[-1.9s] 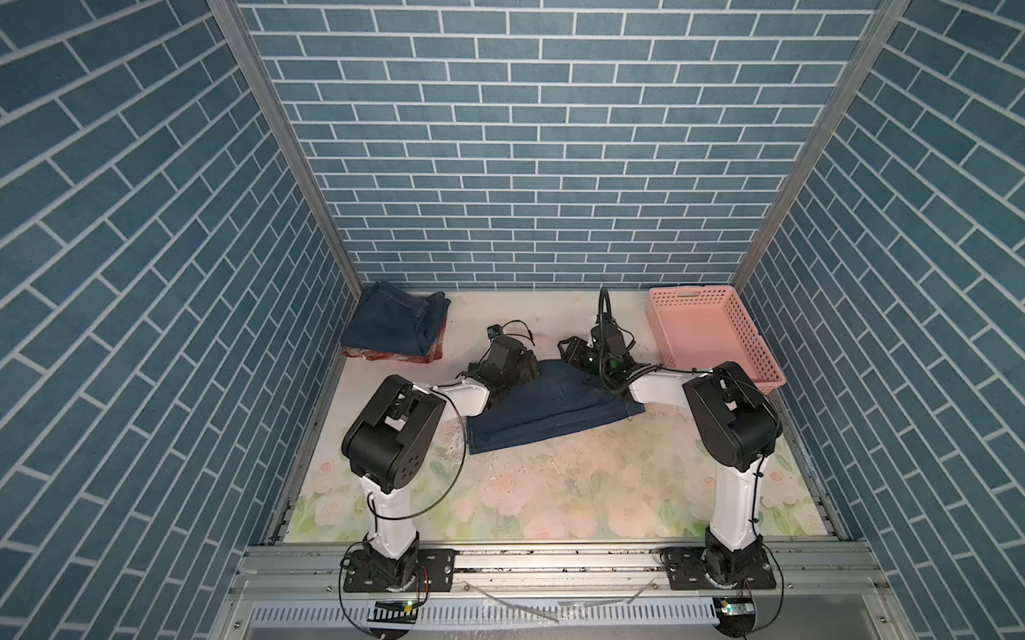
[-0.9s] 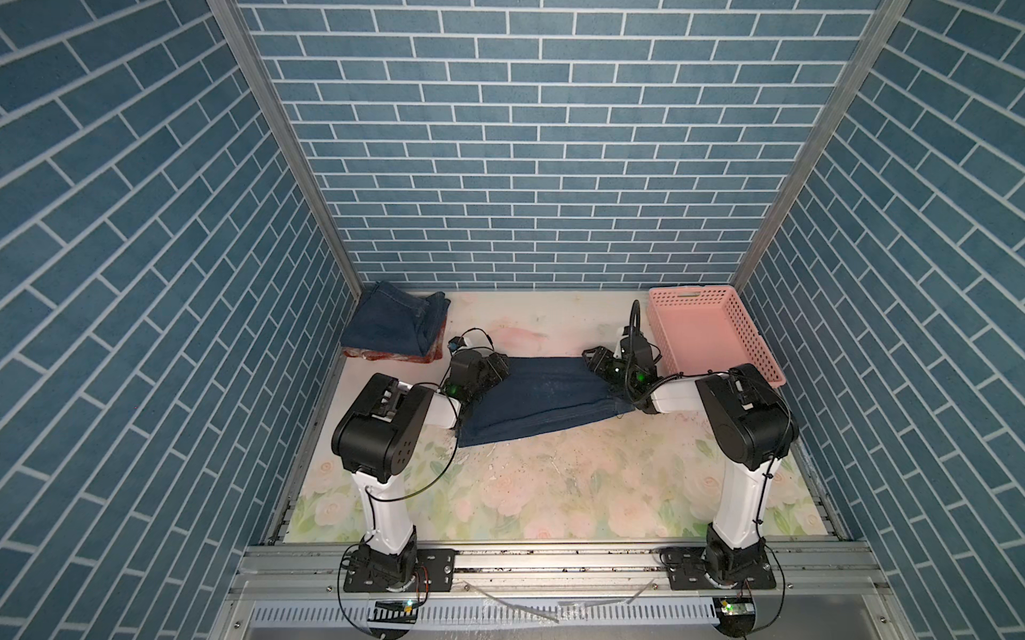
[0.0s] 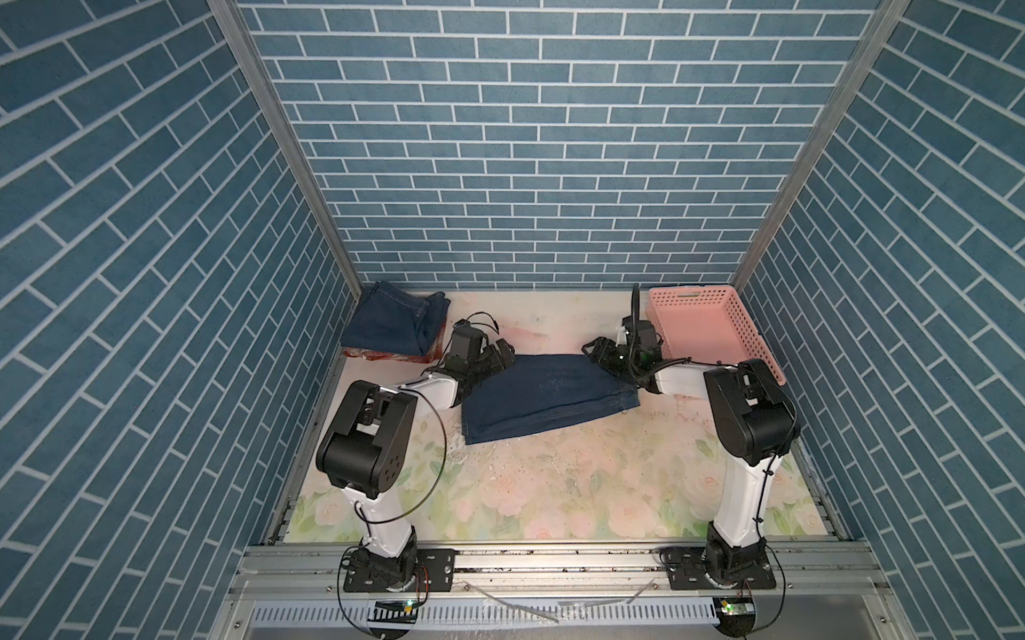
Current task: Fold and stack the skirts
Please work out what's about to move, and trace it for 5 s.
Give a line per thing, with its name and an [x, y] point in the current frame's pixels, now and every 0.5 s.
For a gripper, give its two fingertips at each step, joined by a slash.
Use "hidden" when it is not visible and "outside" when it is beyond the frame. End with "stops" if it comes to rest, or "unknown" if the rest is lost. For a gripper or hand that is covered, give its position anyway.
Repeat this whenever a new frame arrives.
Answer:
robot's left gripper: [484, 364]/[512, 349] [487, 352]/[517, 342] [487, 360]/[516, 351] [482, 353]/[509, 341] [451, 370]/[485, 359] [446, 399]/[481, 389] [451, 404]/[483, 395] [466, 396]/[487, 393] [479, 392]/[481, 392] [491, 386]/[493, 385] [494, 385]/[496, 384]
robot's right gripper: [584, 348]/[599, 358] [586, 336]/[603, 346] [594, 350]/[613, 358] [596, 356]/[616, 363] [608, 356]/[635, 362] [619, 371]/[647, 377] [622, 382]/[646, 390] [620, 384]/[637, 390] [626, 384]/[628, 385] [600, 364]/[603, 364] [526, 367]/[528, 367]

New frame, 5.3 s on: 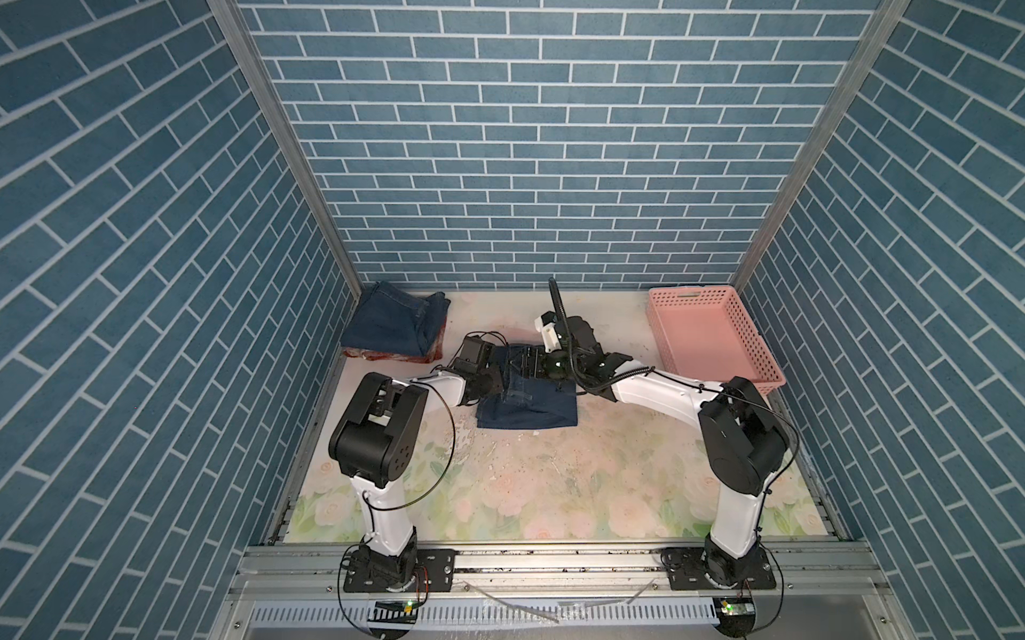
dark blue denim skirt: [527, 386] [533, 386] [552, 386] [557, 386] [557, 386] [561, 384] [566, 380] [563, 377] [560, 379] stops
robot's left gripper: [496, 384]/[498, 384] [499, 384]/[501, 384] [513, 386]/[527, 382] [504, 372]/[531, 371] [527, 375]/[553, 375] [554, 371]/[554, 371] [573, 353]/[574, 353] [564, 351]/[565, 351] [524, 388]/[525, 387] [527, 377]/[528, 376] [519, 378]/[519, 377]
robot's right gripper: [508, 361]/[528, 364] [563, 344]/[583, 351] [591, 354]/[615, 359] [600, 365]/[626, 370] [605, 364]/[631, 368] [610, 365]/[637, 369] [618, 367]/[645, 371] [619, 369]/[646, 372] [619, 370]/[646, 373] [616, 375]/[642, 377] [583, 367]/[607, 368]

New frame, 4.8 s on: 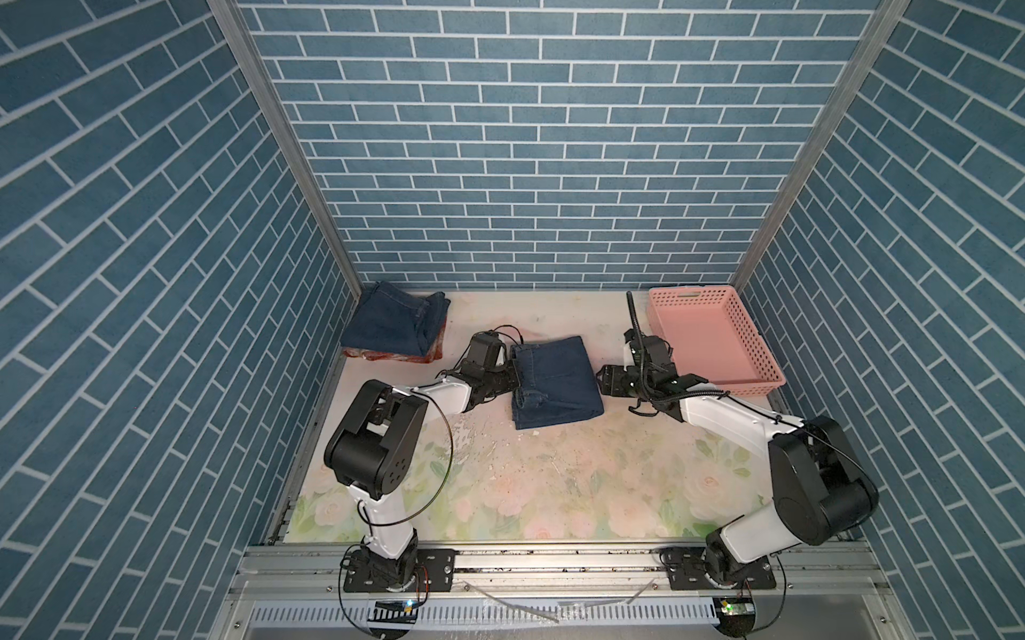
robot's left gripper: [521, 375]/[522, 375] [518, 380]/[519, 380] [517, 380]/[518, 380] [516, 380]/[517, 380] [516, 381]/[517, 380] [513, 381]/[517, 379] [501, 342]/[520, 339] [545, 359]/[554, 360] [540, 350]/[548, 350] [533, 354]/[540, 354] [534, 354]/[539, 353]
robot's right gripper: [596, 377]/[621, 378] [569, 356]/[591, 358] [564, 365]/[580, 368] [569, 365]/[586, 368] [561, 353]/[575, 356] [560, 378]/[572, 381] [569, 362]/[583, 365] [598, 359]/[612, 364] [600, 370]/[614, 374] [564, 383]/[578, 383] [531, 394]/[544, 390]

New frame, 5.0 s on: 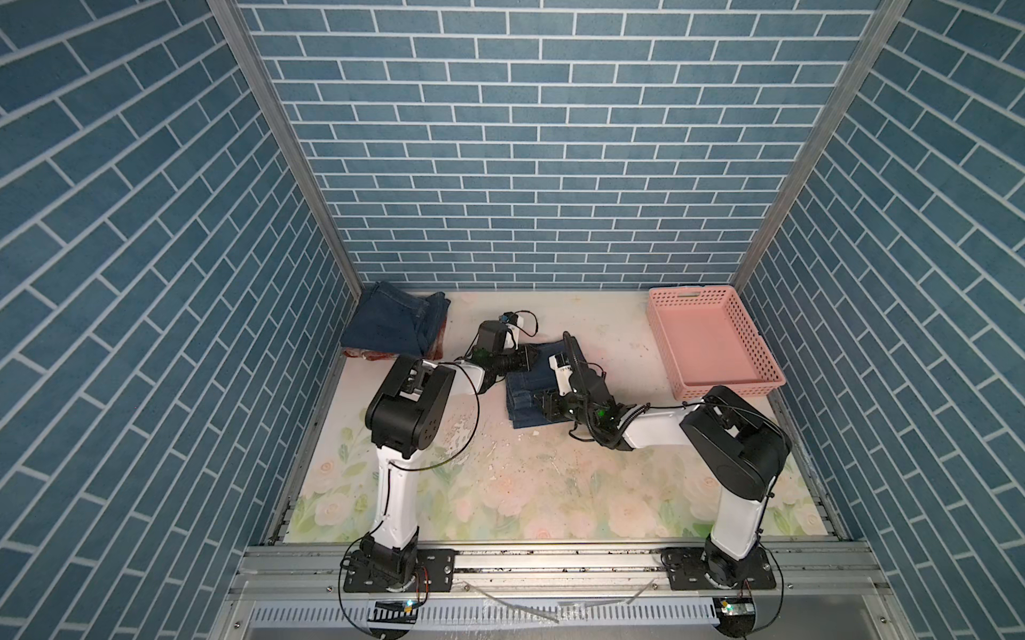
robot's left gripper: [534, 354]/[539, 353] [534, 354]/[539, 354] [533, 355]/[538, 354] [534, 355]/[538, 355] [534, 355]/[538, 355] [534, 357]/[538, 357] [534, 360]/[538, 359] [525, 355]/[545, 352] [495, 359]/[525, 354] [487, 380]/[517, 375] [494, 367]/[521, 364]
robot's right gripper: [531, 394]/[544, 390] [524, 391]/[538, 388] [517, 401]/[531, 397] [554, 392]/[569, 389] [573, 325]/[587, 328] [553, 335]/[563, 341] [559, 335]/[568, 342] [580, 321]/[598, 328] [581, 341]/[603, 345] [574, 357]/[594, 360] [565, 362]/[581, 364]

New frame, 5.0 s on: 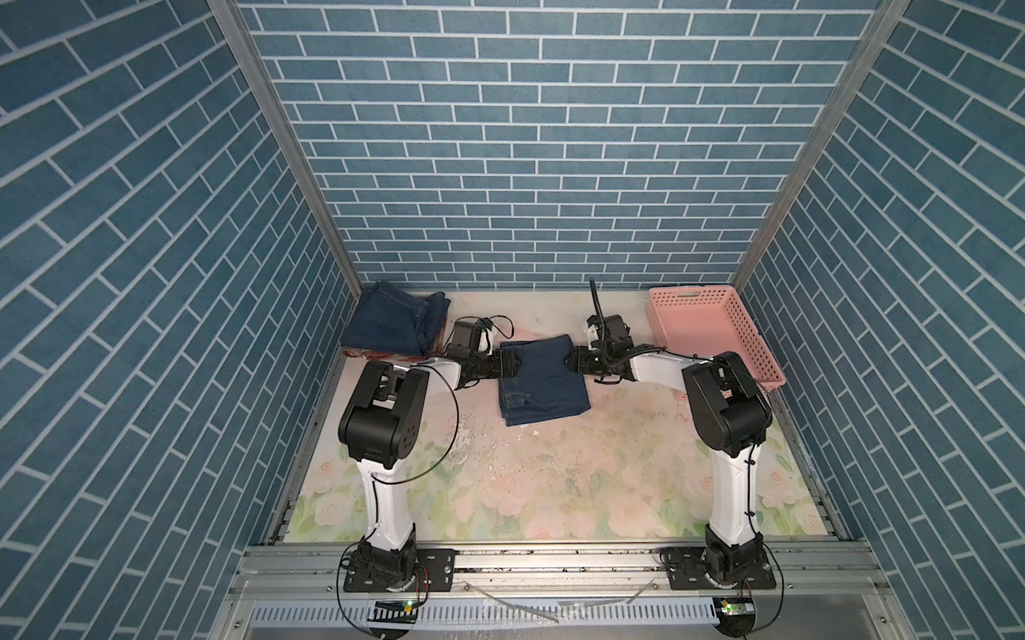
dark blue denim skirt: [543, 381] [543, 381] [546, 378] [510, 340] [469, 298] [436, 285] [412, 306] [398, 317] stops
robot's left gripper: [495, 366]/[521, 364] [508, 364]/[526, 363] [519, 361]/[522, 360] [487, 320]/[492, 318] [453, 277]/[458, 275] [414, 264]/[419, 260] [391, 290]/[395, 287] [369, 312]/[373, 309] [342, 335]/[372, 312] [330, 331]/[364, 306] [371, 309]/[413, 298]
robot's right gripper: [564, 361]/[581, 363] [562, 360]/[577, 362] [569, 362]/[584, 364] [593, 344]/[610, 345] [596, 344]/[613, 345] [596, 344]/[613, 345] [596, 344]/[613, 345] [596, 344]/[613, 345] [594, 345]/[612, 345] [598, 341]/[628, 341] [659, 342]/[699, 346]

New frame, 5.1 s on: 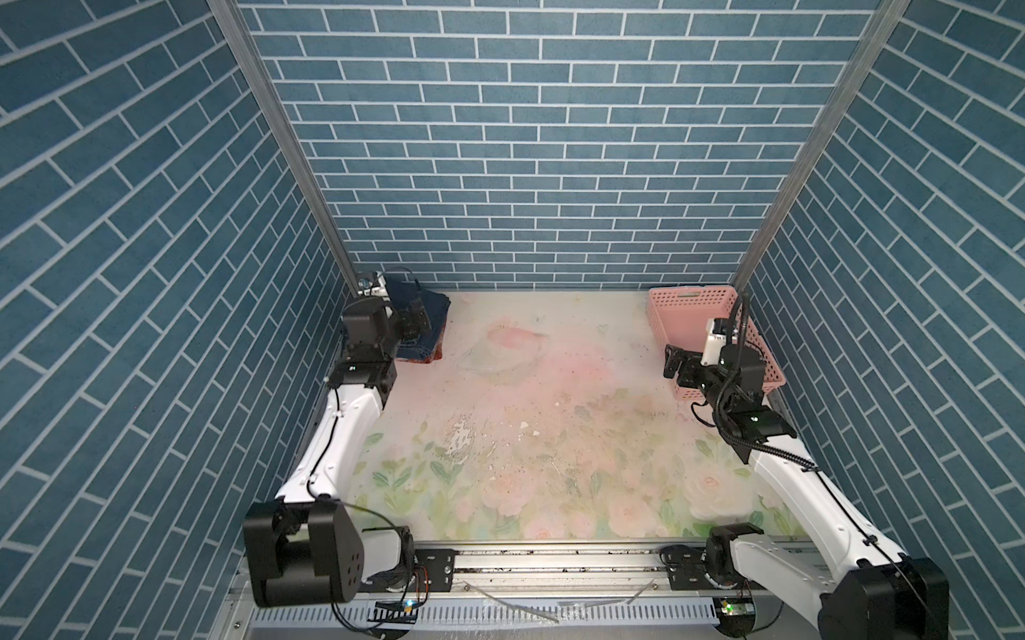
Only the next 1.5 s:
robot's left gripper: [378, 311]/[420, 301] [385, 374]/[424, 363] [392, 382]/[431, 378] [396, 378]/[435, 376]
robot's right gripper: [667, 348]/[708, 353] [690, 375]/[732, 383] [701, 379]/[741, 390] [695, 371]/[733, 381]

